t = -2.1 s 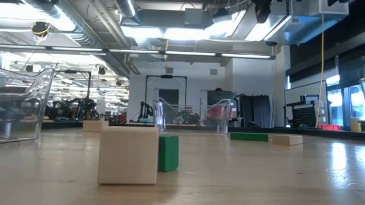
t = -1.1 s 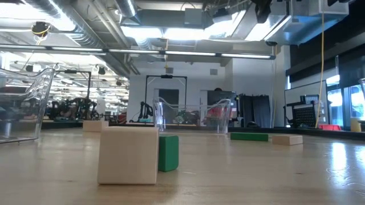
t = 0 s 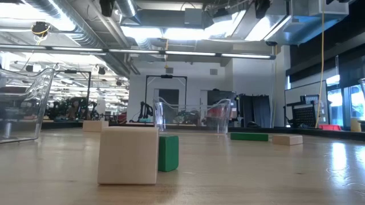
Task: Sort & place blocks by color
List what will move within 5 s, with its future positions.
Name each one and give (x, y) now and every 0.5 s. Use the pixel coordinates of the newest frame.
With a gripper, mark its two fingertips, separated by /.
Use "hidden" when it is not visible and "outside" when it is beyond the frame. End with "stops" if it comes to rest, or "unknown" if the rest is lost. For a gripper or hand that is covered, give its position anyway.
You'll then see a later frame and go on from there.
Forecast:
green rectangular block: hidden hidden hidden hidden hidden hidden hidden (125, 86) (160, 9) hidden hidden
robot's left gripper: outside outside outside (132, 45)/(141, 34) (103, 112)/(119, 111) (103, 132)/(123, 130) (100, 133)/(112, 132) (128, 100)/(134, 98) outside outside (184, 29)/(187, 24)
robot's right gripper: outside outside outside outside (232, 12)/(234, 21) (233, 20)/(234, 27) (233, 20)/(234, 27) (233, 20)/(234, 28) outside/(232, 7) outside outside

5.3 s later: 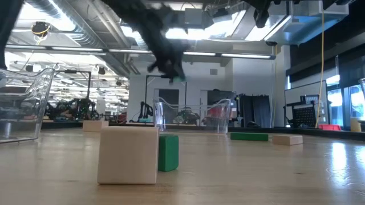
green rectangular block: (177, 78) (177, 111) (175, 121) (174, 129) stops
robot's left gripper: (180, 81)/(184, 79) (176, 115)/(180, 114) (174, 116)/(180, 116) (176, 97)/(182, 95) outside outside outside stops
robot's right gripper: outside outside outside outside outside outside outside (226, 3)/(225, 14) (223, 45)/(225, 59) (239, 91)/(241, 97) (240, 122)/(242, 124)

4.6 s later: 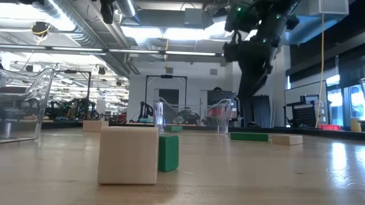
green rectangular block: (249, 137) (249, 137) (254, 136) (266, 117) (235, 50) (220, 16) (212, 34) (200, 66) (198, 89) (197, 111) (196, 129)
robot's right gripper: (240, 98)/(242, 103) (241, 127)/(243, 129) (247, 142)/(249, 141) (266, 123)/(264, 123) (221, 28)/(221, 36) (218, 12)/(217, 20) (215, 10)/(215, 18) (193, 64)/(196, 67) (191, 111)/(196, 113) (189, 110)/(200, 115) (193, 84)/(203, 90)

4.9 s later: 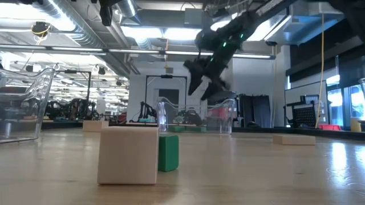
green rectangular block: (153, 151) (153, 151) (153, 151) (153, 151) (153, 151) (153, 151) (153, 151) (153, 151) (149, 133) (148, 107) (158, 35)
robot's left gripper: outside outside outside outside outside (157, 0)/outside (151, 56)/(135, 45) (142, 128)/(111, 128) (136, 155)/(114, 159) (133, 109)/(129, 108) (155, 40)/(155, 38)
robot's right gripper: (189, 94)/(201, 100) (221, 31)/(225, 50) outside/(232, 4) outside/(234, 0) outside stops

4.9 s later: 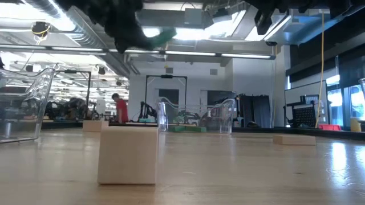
green rectangular block: (157, 39) (161, 17) (169, 7) (178, 4) (187, 2) (189, 2) (193, 4) (217, 14) (241, 13) (233, 32) (210, 83)
robot's left gripper: (153, 50)/(153, 48) (163, 17)/(164, 14) (165, 12)/(165, 9) (165, 10)/(165, 6) (189, 8)/(189, 4) (189, 7)/(190, 3) (188, 10)/outside (155, 14)/(156, 3) (143, 9)/outside outside outside
robot's right gripper: outside outside outside outside/(226, 11) outside/(189, 4) outside/(188, 1) outside (222, 10)/(223, 14) (247, 8)/(247, 12) (226, 18)/(227, 21) (208, 88)/(211, 89)

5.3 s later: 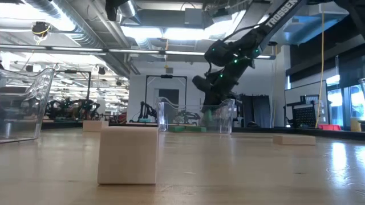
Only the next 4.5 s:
green rectangular block: (208, 116) (208, 118) (202, 128) stops
robot's left gripper: outside outside outside outside outside outside (122, 50)/(124, 40) (103, 106)/(92, 108) (100, 125)/(90, 127) (96, 127)/(91, 128)
robot's right gripper: (203, 112)/(205, 113) (203, 112)/(208, 114) (202, 98)/(210, 102) (225, 41)/(229, 55) outside outside outside outside/(237, 1) stops

